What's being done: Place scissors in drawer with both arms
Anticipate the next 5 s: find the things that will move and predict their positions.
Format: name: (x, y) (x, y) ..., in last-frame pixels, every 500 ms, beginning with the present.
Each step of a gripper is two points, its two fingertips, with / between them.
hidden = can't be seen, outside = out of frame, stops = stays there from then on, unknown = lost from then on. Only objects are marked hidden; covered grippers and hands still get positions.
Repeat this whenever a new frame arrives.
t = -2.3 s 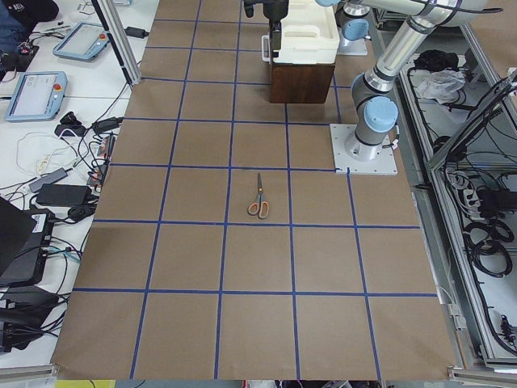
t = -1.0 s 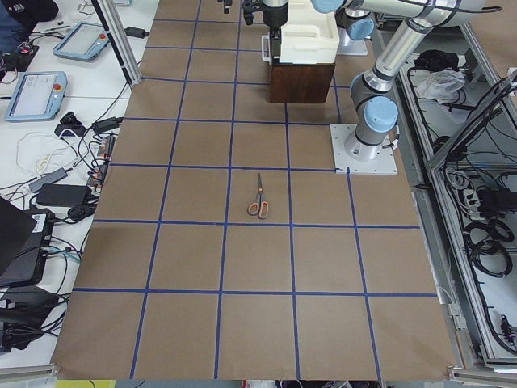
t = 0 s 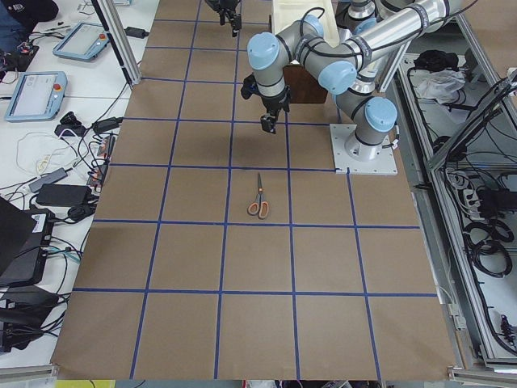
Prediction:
robot's left gripper: (274, 135)/(287, 116) (267, 166)/(290, 153) (250, 181)/(275, 176) (245, 187)/(268, 186) (243, 194)/(266, 194) (241, 195)/(264, 193) (247, 193)/(270, 192) (250, 194)/(272, 195) (252, 196)/(273, 197) (252, 196)/(273, 197) (256, 198)/(267, 198)
robot's right gripper: (235, 38)/(224, 27) (242, 34)/(227, 24) (246, 33)/(229, 26) (250, 36)/(231, 32) (257, 40)/(239, 40) (263, 42)/(244, 44) (263, 44)/(244, 47) (264, 45)/(246, 49) (265, 47)/(248, 50) stops

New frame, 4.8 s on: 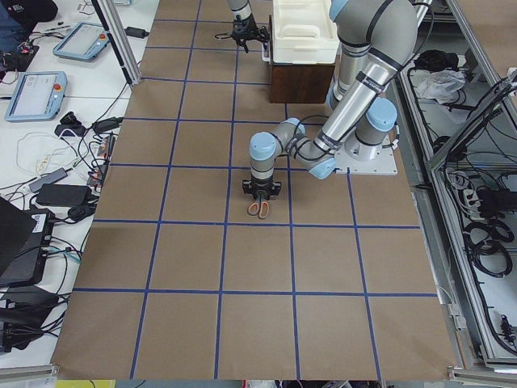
orange-handled scissors: (258, 200) (258, 201) (254, 195) (245, 177) (235, 159) (230, 131) (228, 95) (230, 76) (234, 64) (238, 54) (238, 55)
wooden drawer with white handle: (290, 53) (288, 53) (285, 53) (279, 53) (274, 53) (269, 53) (265, 53) (261, 53) (258, 53) (255, 53) (253, 53)
robot's left gripper: (254, 197)/(270, 198) (256, 198)/(265, 198) (253, 198)/(262, 199) (247, 193)/(256, 193) (237, 168)/(248, 169) (223, 128)/(233, 129) (222, 94)/(232, 95) (225, 72)/(234, 72) (230, 59)/(240, 58) (233, 55)/(242, 55) (233, 56)/(242, 55)
robot's right gripper: (266, 51)/(249, 53) (265, 52)/(247, 54) (260, 55)/(243, 57) (254, 53)/(236, 54) (249, 51)/(231, 53) (242, 53)/(224, 54) (238, 51)/(220, 52) (234, 50)/(216, 52) (232, 51)/(214, 53) (230, 49)/(211, 51) (227, 49)/(209, 51)

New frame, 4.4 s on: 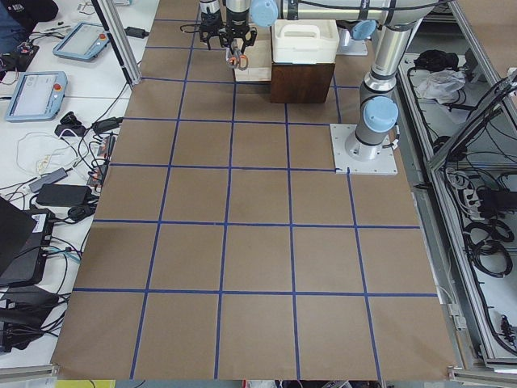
orange-handled scissors: (238, 54) (238, 54) (238, 55) (239, 54) (240, 52) (244, 47) (247, 43) (248, 46) (250, 49) (252, 50) (255, 51)
robot's left gripper: (233, 56)/(242, 55) (233, 56)/(242, 55) (233, 57)/(242, 56) (233, 57)/(242, 56) (235, 55)/(244, 54) (240, 46)/(248, 45) (243, 43)/(252, 42) (246, 47)/(254, 45) (248, 51)/(255, 50) (251, 52)/(258, 51) (254, 52)/(262, 50)
robot's right gripper: (230, 50)/(212, 51) (228, 49)/(210, 51) (225, 47)/(206, 49) (221, 43)/(203, 44) (220, 15)/(202, 15) outside outside outside outside outside outside

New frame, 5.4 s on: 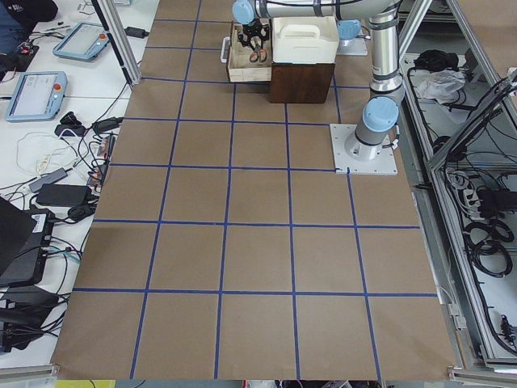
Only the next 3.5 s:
robot's left gripper: (255, 52)/(263, 50) (251, 50)/(267, 45) (249, 42)/(265, 37) (240, 31)/(258, 23) (230, 37)/(241, 24) (234, 40)/(239, 25) (241, 42)/(242, 26) (242, 45)/(241, 29)

